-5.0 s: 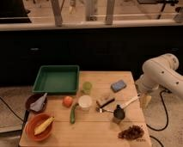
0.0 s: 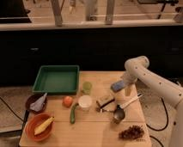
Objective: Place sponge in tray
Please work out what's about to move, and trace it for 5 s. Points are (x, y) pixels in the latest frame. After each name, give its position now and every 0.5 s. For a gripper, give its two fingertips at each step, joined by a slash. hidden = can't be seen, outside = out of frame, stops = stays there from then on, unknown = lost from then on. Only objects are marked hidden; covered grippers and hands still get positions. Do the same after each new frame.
robot gripper: (128, 96)/(121, 88) (127, 96)/(121, 88) (126, 96)/(121, 88) (126, 96)/(120, 88) (125, 96)/(120, 88) (125, 96)/(120, 88) (124, 95)/(120, 88) (124, 95)/(119, 88) (123, 95)/(119, 88) stops

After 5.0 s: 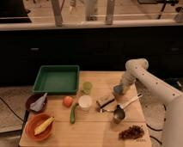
blue sponge: (120, 89) (119, 89) (119, 89) (119, 88) (118, 88) (118, 88) (117, 88) (117, 88) stops
robot gripper: (122, 95)/(118, 88) (122, 95)/(118, 88) (121, 95)/(118, 88) (121, 94)/(117, 88) (120, 94)/(117, 87) (120, 94)/(116, 87) (119, 93)/(116, 87) (119, 93)/(115, 86) (118, 92)/(115, 86) stops

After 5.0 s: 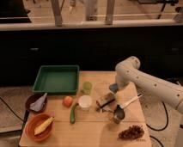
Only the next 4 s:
blue sponge: (116, 87) (115, 87) (115, 87) (114, 86) (114, 86) (114, 86) (113, 85) stops
robot gripper: (117, 92)/(114, 86) (117, 91)/(114, 85) (117, 91)/(113, 85) (116, 91)/(113, 85) (116, 90)/(113, 84) (115, 90)/(112, 84) (115, 89)/(112, 84) stops

